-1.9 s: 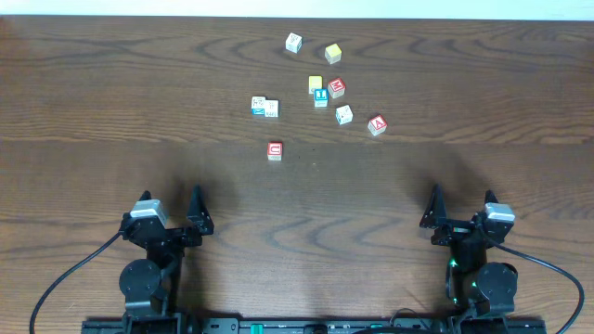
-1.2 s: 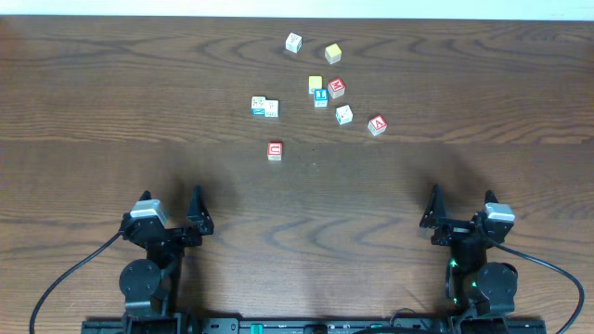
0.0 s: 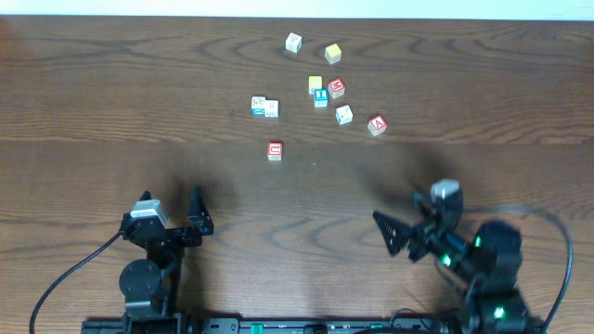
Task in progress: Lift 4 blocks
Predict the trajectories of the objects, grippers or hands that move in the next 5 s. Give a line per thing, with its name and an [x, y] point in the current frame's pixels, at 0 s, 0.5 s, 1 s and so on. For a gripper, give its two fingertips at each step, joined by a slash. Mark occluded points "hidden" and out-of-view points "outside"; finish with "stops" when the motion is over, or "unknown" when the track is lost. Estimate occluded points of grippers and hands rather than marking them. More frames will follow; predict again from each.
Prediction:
robot's right gripper: [375, 212]/[409, 194] [389, 115]/[432, 107] [398, 132]/[445, 127] [394, 122]/[441, 116] [371, 137]/[411, 125] [363, 122]/[400, 103] [364, 129]/[389, 116] [368, 121]/[387, 113] [374, 126]/[383, 122] [372, 133]/[381, 131] [396, 139]/[408, 137]

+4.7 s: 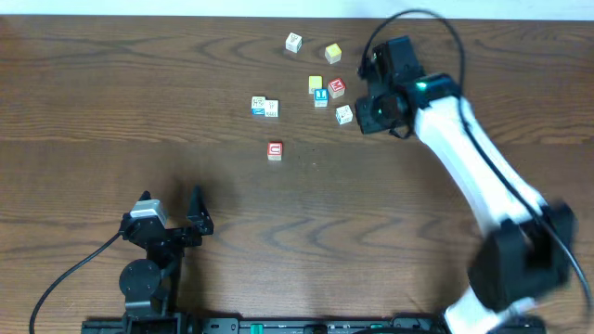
red letter A block: hidden [393, 185] [379, 194] hidden hidden hidden hidden hidden hidden hidden hidden
robot's right gripper: [364, 116]/[374, 114] [397, 179]/[410, 177] [358, 195]/[368, 195] [343, 176]/[353, 176] [349, 171]/[358, 171] [344, 172]/[363, 171] [341, 171]/[365, 171] [339, 167]/[363, 165] [349, 177]/[366, 177] [346, 175]/[363, 175] [336, 170]/[366, 167]

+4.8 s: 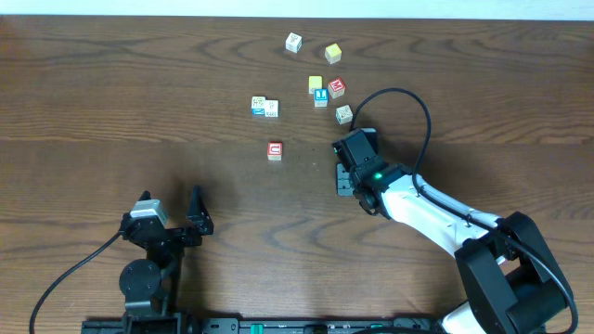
robot's right gripper: [343, 173]/[367, 173] [320, 138]/[361, 127] [338, 95]/[380, 83] [331, 107]/[363, 96] [334, 115]/[357, 107] [337, 111]/[352, 106] [338, 113]/[349, 109] [342, 116]/[350, 114] [366, 87]/[377, 85] [349, 135]/[359, 133] [334, 172]/[344, 171]

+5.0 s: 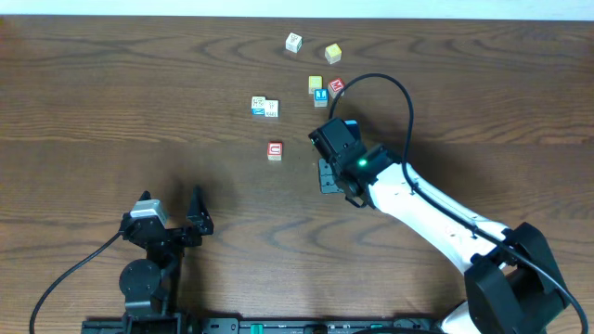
robot's right gripper: [334, 172]/[344, 171] [326, 166]/[335, 165] [327, 172]/[336, 172] [334, 166]/[344, 166] [332, 167]/[344, 167] [329, 167]/[345, 167] [326, 168]/[346, 167] [321, 162]/[341, 159] [327, 158]/[331, 157] [331, 160]/[331, 160] [332, 162]/[332, 162]

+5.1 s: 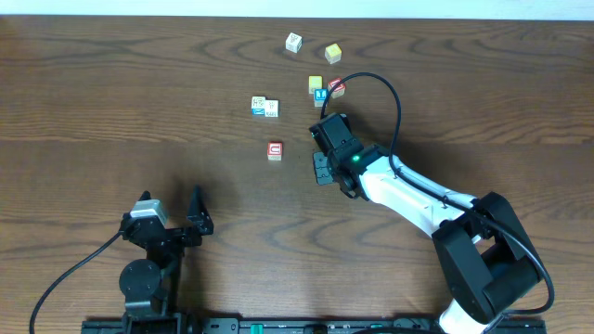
robot's right gripper: [332, 162]/[332, 162] [333, 163]/[333, 163] [334, 164]/[334, 164] [336, 164]/[336, 164] [335, 162]/[335, 162] [328, 155]/[330, 155] [295, 142]/[327, 133] [280, 117]/[312, 109] [267, 130]/[292, 127] [258, 143]/[286, 140] [265, 146]/[289, 144]

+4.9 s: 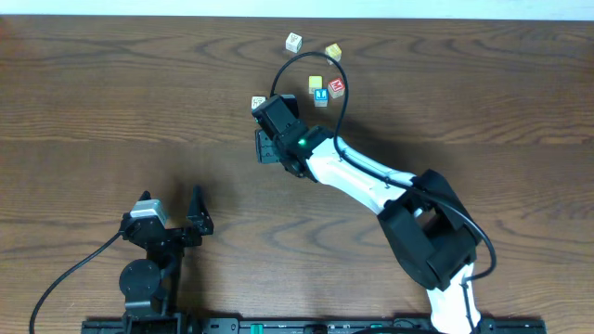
robot's right gripper: [263, 143]/[289, 141] [267, 144]/[283, 143] [272, 147]/[284, 146] [280, 149]/[288, 147] [283, 133]/[292, 132] [304, 140]/[313, 139] [331, 149]/[340, 148] [381, 149]/[392, 149] [331, 165]/[340, 165] [324, 173]/[332, 173] [322, 166]/[331, 166]

